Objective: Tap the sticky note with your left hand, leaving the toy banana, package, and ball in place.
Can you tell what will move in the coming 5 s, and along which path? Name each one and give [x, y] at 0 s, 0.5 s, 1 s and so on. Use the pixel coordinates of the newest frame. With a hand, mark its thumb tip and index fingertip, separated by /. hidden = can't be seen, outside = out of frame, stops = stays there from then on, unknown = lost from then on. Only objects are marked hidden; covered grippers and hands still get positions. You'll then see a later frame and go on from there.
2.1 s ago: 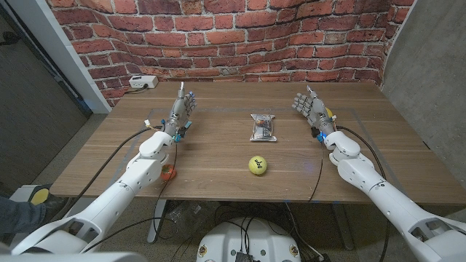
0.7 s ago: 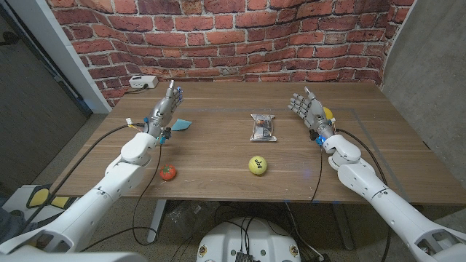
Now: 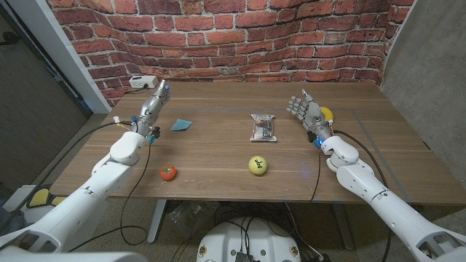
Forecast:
left robot hand: [164, 81]/[167, 87] [167, 85]/[163, 88] [172, 91]/[161, 91] [176, 96]/[163, 93] [178, 100]/[165, 96] [178, 106]/[167, 100] [182, 108]/[170, 105] [182, 111]/[171, 108] [182, 113]/[172, 112] [185, 115]/[174, 113] [187, 118]/[177, 113]
right robot hand: [303, 90]/[292, 98] [301, 90]/[290, 98] [298, 91]/[288, 99] [297, 92]/[287, 100] [297, 93]/[286, 101] [297, 93]/[286, 101] [298, 92]/[287, 100] [298, 92]/[287, 100] [295, 93]/[285, 101] stops

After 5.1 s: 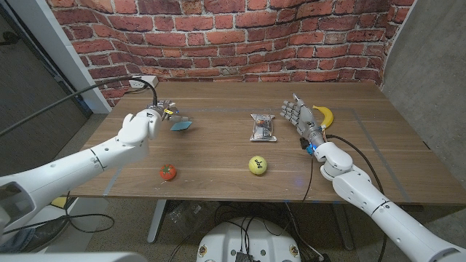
left robot hand: [188, 119]/[178, 114] [192, 123]/[181, 117] [195, 125]/[183, 120] [196, 126]/[184, 121] [198, 127]/[186, 122] [201, 128]/[188, 122] [203, 128]/[189, 122] [206, 128]/[191, 122] stops

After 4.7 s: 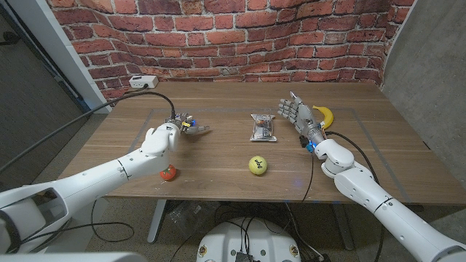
left robot hand: [210, 128]/[194, 122] [207, 123]/[192, 121] [202, 122]/[187, 120] [199, 123]/[184, 120] [198, 123]/[183, 119] [196, 124]/[182, 119] [197, 126]/[183, 120] [198, 127]/[183, 120] [198, 127]/[183, 120] [197, 127]/[182, 120] [194, 126]/[179, 119]
right robot hand: [291, 92]/[280, 100] [291, 93]/[280, 101] [289, 94]/[278, 102] [287, 94]/[277, 102] [286, 94]/[276, 102] [285, 94]/[275, 102] [285, 93]/[275, 102] [285, 93]/[275, 102] [284, 93]/[275, 102] stops

